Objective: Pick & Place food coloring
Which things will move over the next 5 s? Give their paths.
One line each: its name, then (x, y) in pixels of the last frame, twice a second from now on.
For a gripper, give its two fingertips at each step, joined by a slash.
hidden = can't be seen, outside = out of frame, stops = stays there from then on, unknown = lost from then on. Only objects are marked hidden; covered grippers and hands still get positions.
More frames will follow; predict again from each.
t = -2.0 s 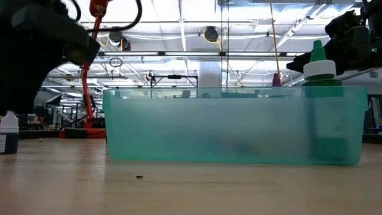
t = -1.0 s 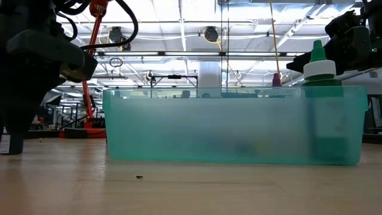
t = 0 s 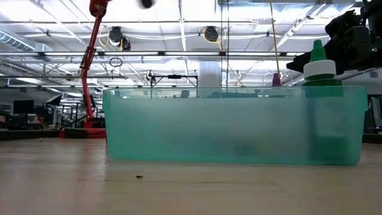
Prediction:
small dark bottle with white cap: (145, 0) (190, 69) (205, 113) (206, 126) (206, 133) stops
robot's left gripper: outside (216, 61)/(220, 56) (215, 108)/(218, 106) (207, 135)/(210, 134) (204, 136)/(208, 136) (199, 133)/(216, 130) (179, 77)/(189, 77) (178, 72)/(188, 72) (176, 86)/(186, 84) (166, 113)/(174, 112) (170, 118)/(179, 118)

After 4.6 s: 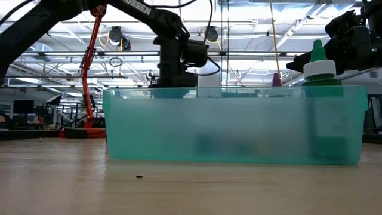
black food coloring bottle: hidden hidden hidden hidden (169, 60) (160, 46) (164, 82) (162, 97) (163, 103) (165, 114) (164, 115)
robot's left gripper: (166, 118)/(174, 118) (170, 118)/(179, 118) (175, 118)/(184, 117) (174, 118)/(179, 118) (173, 78)/(178, 77) (164, 39)/(169, 33) (167, 79)/(171, 77) (165, 92)/(169, 91) (167, 102)/(170, 101) (167, 106)/(172, 106) (160, 81)/(169, 77)

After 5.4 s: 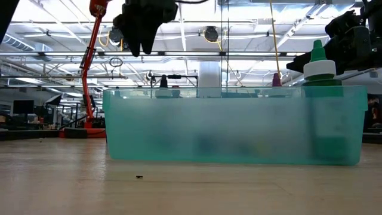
blue food coloring bottle: (116, 118) (116, 118) (116, 118) (116, 118) (116, 118) (121, 106) (141, 63) (144, 80) (146, 97) (152, 109) (152, 110)
robot's left gripper: (138, 60)/(149, 58) (132, 74)/(141, 74) (114, 102)/(123, 101) (110, 114)/(119, 114) (112, 124)/(120, 125) (114, 124)/(120, 124) (153, 45)/(157, 36) (157, 51)/(161, 40) (154, 99)/(158, 94) (152, 119)/(161, 113) (136, 39)/(127, 6)

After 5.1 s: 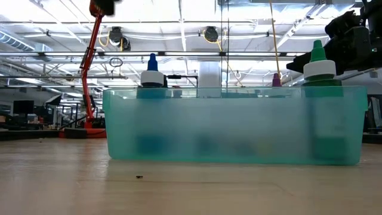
robot's left gripper: (121, 23)/outside outside (104, 19)/outside (105, 54)/(95, 37) (106, 68)/(97, 53) stops

